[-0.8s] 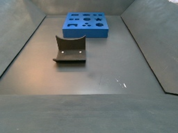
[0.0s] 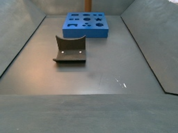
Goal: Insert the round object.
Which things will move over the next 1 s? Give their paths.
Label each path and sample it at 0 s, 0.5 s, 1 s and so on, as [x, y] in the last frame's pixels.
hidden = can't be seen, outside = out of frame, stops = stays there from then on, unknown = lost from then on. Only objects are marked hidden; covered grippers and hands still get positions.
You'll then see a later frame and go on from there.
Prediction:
brown round peg: [88, 3] [89, 8] [87, 10]

